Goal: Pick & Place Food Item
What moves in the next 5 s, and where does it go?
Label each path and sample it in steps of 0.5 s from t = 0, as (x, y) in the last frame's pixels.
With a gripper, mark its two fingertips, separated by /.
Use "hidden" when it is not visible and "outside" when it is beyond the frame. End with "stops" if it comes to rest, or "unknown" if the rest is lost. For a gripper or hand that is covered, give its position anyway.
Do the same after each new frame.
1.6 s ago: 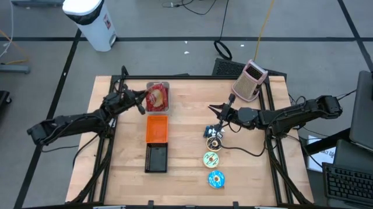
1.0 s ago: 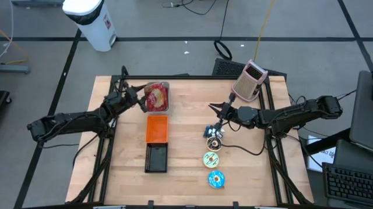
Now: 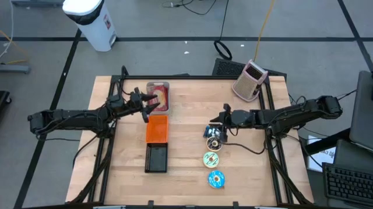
dark blue cylinder: (206, 131) (206, 131) (206, 131) (203, 131) (199, 130) stops
small white-capped bottle: (210, 131) (210, 131) (210, 131) (209, 126) (205, 118) (203, 117) (203, 117) (202, 121) (202, 120) (202, 119) (192, 117)
robot's left gripper: (158, 96)/(160, 103) (159, 101)/(162, 108) (160, 101)/(162, 108) (160, 100)/(163, 105) (178, 111)/(179, 115) (197, 118)/(198, 123) (197, 115)/(199, 120) (197, 113)/(199, 118) (198, 115)/(200, 120) (198, 116)/(200, 120) (197, 115)/(198, 116)
robot's right gripper: (209, 125)/(210, 122) (219, 132)/(221, 126) (219, 131)/(220, 128) (214, 123)/(215, 121) (201, 118)/(202, 116) (200, 118)/(200, 115) (201, 118)/(201, 116) (198, 121)/(199, 118) (198, 119)/(198, 116) stops

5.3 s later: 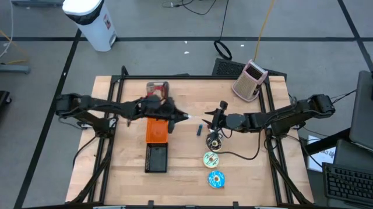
small white-capped bottle: (184, 116) (159, 126) (157, 132) stops
small white-capped bottle: (214, 135) (214, 135) (214, 135) (214, 135) (214, 135) (213, 134) (211, 129) (201, 124) (196, 123) stops
robot's left gripper: (187, 115)/(188, 117) (162, 126)/(162, 128) (157, 126)/(158, 130) (157, 124)/(159, 129) (158, 123)/(160, 129) (159, 122)/(160, 129) (159, 122)/(161, 128) (161, 115)/(163, 119) (183, 119)/(185, 123) (191, 117)/(193, 124) (193, 117)/(195, 124)
robot's right gripper: (202, 119)/(204, 113) (204, 116)/(206, 111) (204, 116)/(206, 111) (212, 128)/(213, 124) (219, 136)/(220, 132) (219, 137)/(221, 133) (215, 131)/(215, 129) (199, 124)/(199, 121) (194, 123)/(195, 120) stops

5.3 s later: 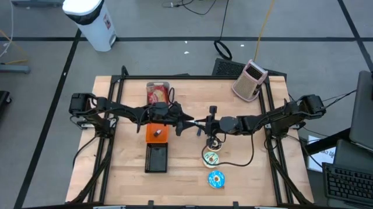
small white-capped bottle: (195, 122) (193, 120) (176, 117) (166, 121) (155, 125) (156, 125) stops
robot's left gripper: (194, 119)/(195, 124) (194, 118)/(195, 120) (178, 117)/(178, 119) (159, 125)/(159, 126) (157, 124)/(158, 126) (157, 124)/(158, 126) (157, 123)/(160, 130) stops
robot's right gripper: (195, 123)/(195, 121) (195, 123)/(196, 119) (203, 120)/(205, 114) (203, 118)/(205, 114) (203, 118)/(205, 113) (203, 118)/(205, 114) (211, 129)/(211, 125) (207, 138)/(207, 134) (209, 136)/(209, 132) (211, 137)/(212, 131) (212, 138)/(212, 133)

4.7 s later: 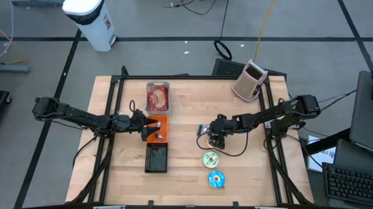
small white-capped bottle: hidden hidden (214, 133) (211, 132) (205, 129) (199, 126) (198, 127) (197, 127) (195, 125) (179, 124) (159, 127)
robot's left gripper: (158, 121)/(160, 128) (158, 121)/(160, 128) (158, 121)/(160, 128) (158, 121)/(160, 128) (162, 117)/(164, 124) (184, 122)/(185, 133) (195, 120)/(196, 132) (195, 120)/(196, 129) (196, 124)/(196, 126) (182, 122)/(182, 124) (161, 126)/(162, 127)
robot's right gripper: (211, 137)/(212, 132) (212, 137)/(212, 133) (214, 130)/(214, 125) (212, 130)/(212, 126) (203, 122)/(203, 120) (195, 124)/(196, 122) (195, 128)/(195, 126) (195, 128)/(195, 126) (195, 127)/(195, 125) (196, 130)/(196, 123) (196, 129)/(196, 122)

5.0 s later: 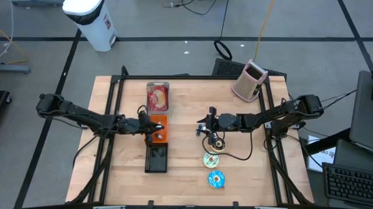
small white-capped bottle: (159, 127) (155, 129) (154, 130) stops
small white-capped bottle: hidden hidden hidden hidden hidden (195, 126) (192, 124) (192, 124) (192, 124) (187, 123) (176, 123)
robot's left gripper: (161, 126)/(162, 127) (158, 127)/(160, 130) (157, 125)/(161, 132) (159, 124)/(162, 132) (159, 124)/(162, 132) (166, 114)/(168, 123) (186, 117)/(187, 129) (195, 116)/(196, 128) (196, 119)/(196, 127) (195, 122)/(195, 125) (174, 122)/(174, 124)
robot's right gripper: (196, 129)/(196, 122) (196, 130)/(197, 123) (208, 136)/(209, 130) (208, 138)/(209, 133) (207, 133)/(207, 133) (191, 124)/(191, 123) (192, 123)/(192, 122) (192, 126)/(192, 125) (192, 126)/(192, 125) (192, 127)/(191, 124) (192, 125)/(192, 121)

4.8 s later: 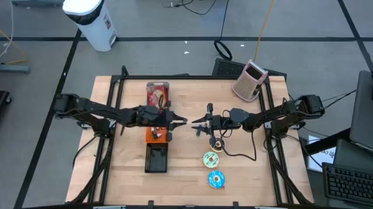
dark blue cylinder: (200, 130) (200, 130) (200, 130) (200, 130) (200, 130) (200, 130) (197, 130) (187, 128) (179, 126) stops
small white-capped bottle: (181, 121) (168, 125) (160, 127) hidden hidden hidden (163, 129) stops
small white-capped bottle: (205, 128) (205, 128) (205, 128) (205, 128) (205, 128) (204, 128) (204, 128) (202, 130) (201, 131) (202, 130) (196, 123)
robot's left gripper: (187, 121)/(187, 123) (156, 123)/(157, 125) (161, 130)/(162, 132) (161, 130)/(163, 134) (164, 128)/(167, 136) (167, 126)/(169, 135) (167, 124)/(169, 133) (167, 123)/(169, 132) (168, 122)/(170, 132) (168, 122)/(170, 132) (178, 119)/(180, 128)
robot's right gripper: (192, 125)/(192, 122) (192, 124)/(192, 120) (192, 123)/(192, 120) (192, 124)/(192, 120) (201, 127)/(202, 121) (204, 128)/(204, 122) (204, 130)/(204, 124) (202, 133)/(202, 129) (199, 134)/(199, 129) (200, 132)/(200, 129) (191, 125)/(191, 122)

